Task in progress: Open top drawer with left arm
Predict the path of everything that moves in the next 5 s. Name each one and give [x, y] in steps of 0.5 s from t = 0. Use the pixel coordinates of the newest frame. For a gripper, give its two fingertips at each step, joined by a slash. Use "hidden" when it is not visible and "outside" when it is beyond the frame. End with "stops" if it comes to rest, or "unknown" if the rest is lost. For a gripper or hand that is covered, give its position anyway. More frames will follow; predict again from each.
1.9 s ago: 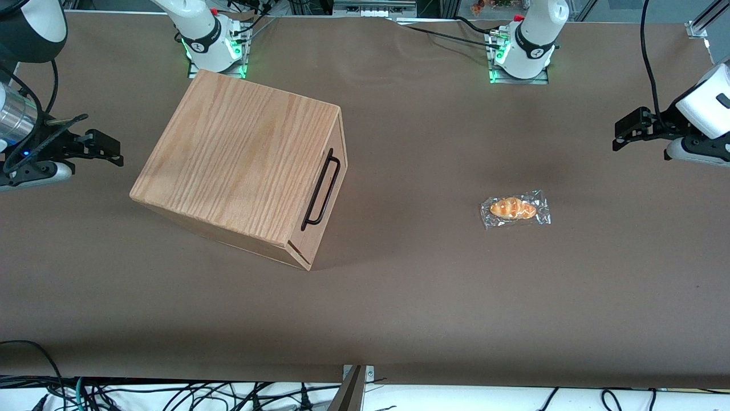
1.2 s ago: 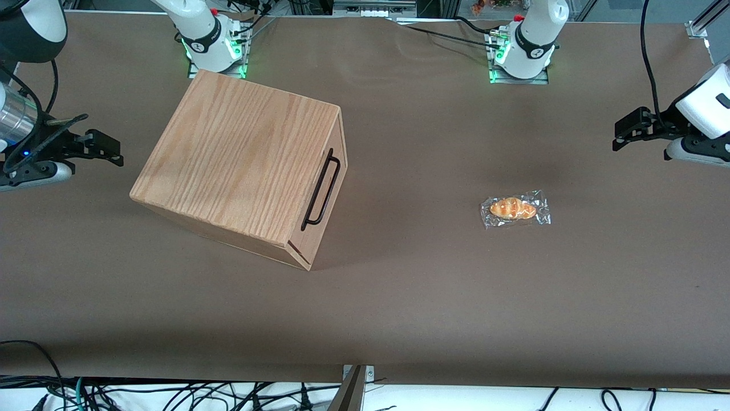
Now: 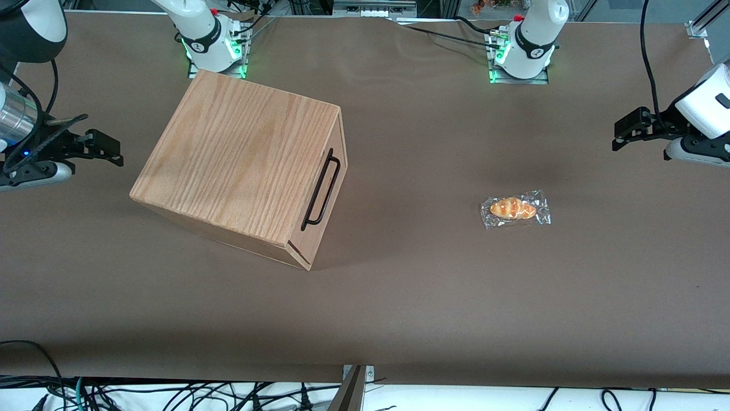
right gripper: [614, 148]/[616, 127] [614, 148]/[616, 127] [599, 148]/[601, 127] [542, 148]/[544, 131] [475, 152]/[479, 137] [398, 163]/[401, 149] [349, 170]/[352, 156] [324, 173]/[327, 160] [322, 176]/[326, 164] [324, 178]/[327, 166] [333, 185]/[336, 176]

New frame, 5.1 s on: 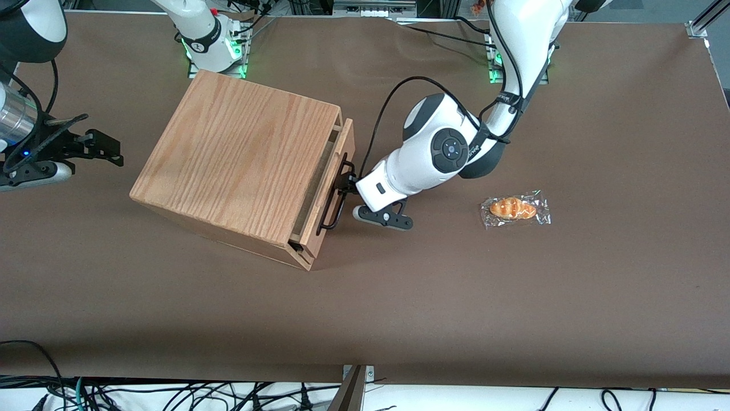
wooden top drawer with black handle: [269, 172] [283, 177] [297, 181] [305, 183] [312, 184] stops
right gripper: [335, 187]/[339, 178] [348, 197]/[351, 189] [360, 207]/[363, 199] [368, 212]/[370, 204] [373, 215]/[375, 207] [377, 218]/[379, 210] [387, 223]/[390, 212] [443, 230]/[444, 220] [506, 219]/[508, 207] [566, 209]/[570, 193] [614, 190]/[618, 171]

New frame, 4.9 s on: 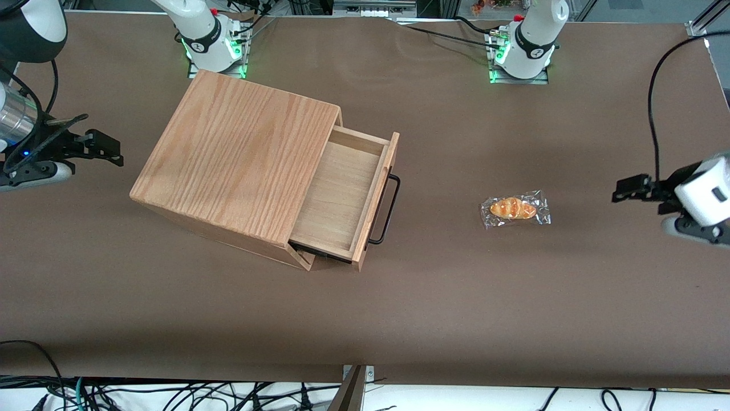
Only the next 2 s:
right gripper: [613, 201]/[617, 183] [619, 151]/[622, 126] [617, 141]/[620, 114] stops

